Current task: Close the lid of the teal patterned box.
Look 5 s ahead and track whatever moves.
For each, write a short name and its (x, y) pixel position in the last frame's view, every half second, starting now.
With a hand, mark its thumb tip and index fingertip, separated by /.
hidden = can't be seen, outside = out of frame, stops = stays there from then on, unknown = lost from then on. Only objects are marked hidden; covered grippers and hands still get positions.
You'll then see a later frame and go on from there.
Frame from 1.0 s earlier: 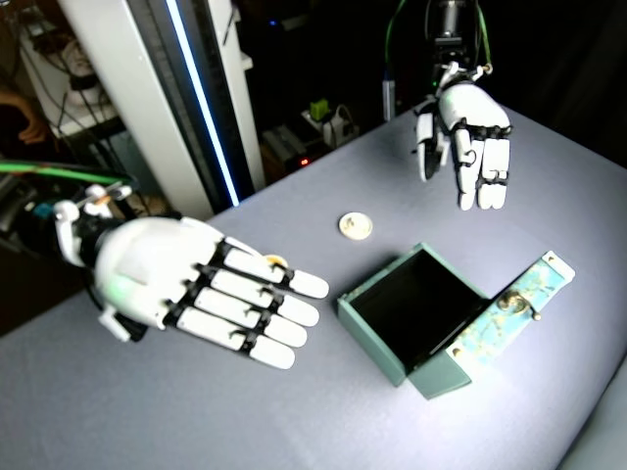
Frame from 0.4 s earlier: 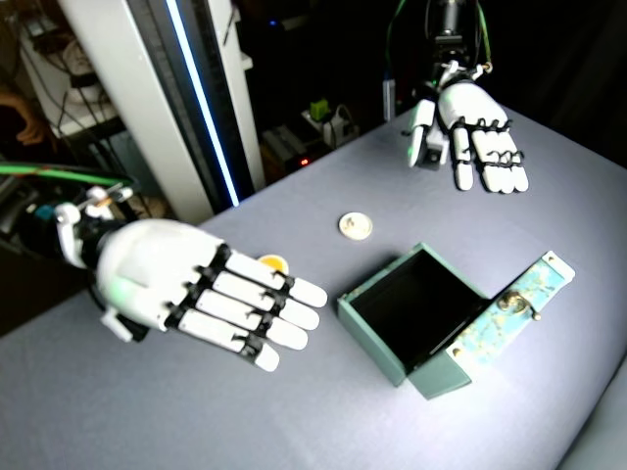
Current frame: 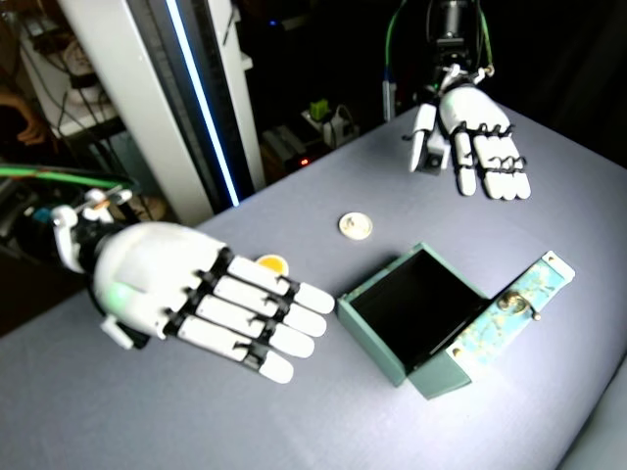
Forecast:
teal patterned box: (452, 316) (452, 316) (452, 316) (452, 316) (452, 316) (451, 309) (448, 292) (442, 289) (439, 289) stops
left robot hand: (267, 275)/(330, 304) (332, 264)/(410, 309) (399, 276)/(506, 331) (436, 299)/(553, 374) (449, 306)/(543, 393) (455, 293)/(510, 376) (425, 249)/(477, 316) (388, 243)/(436, 298) (363, 233)/(409, 283) (340, 236)/(395, 292) (293, 211)/(358, 257)
right robot hand: (412, 169)/(468, 193) (407, 196)/(454, 230) (403, 212)/(457, 252) (403, 222)/(447, 263) (402, 226)/(443, 269) (403, 223)/(450, 268) (407, 217)/(453, 249) (402, 203)/(447, 234) (401, 194)/(439, 229) (403, 182)/(434, 220) (422, 146)/(488, 155)

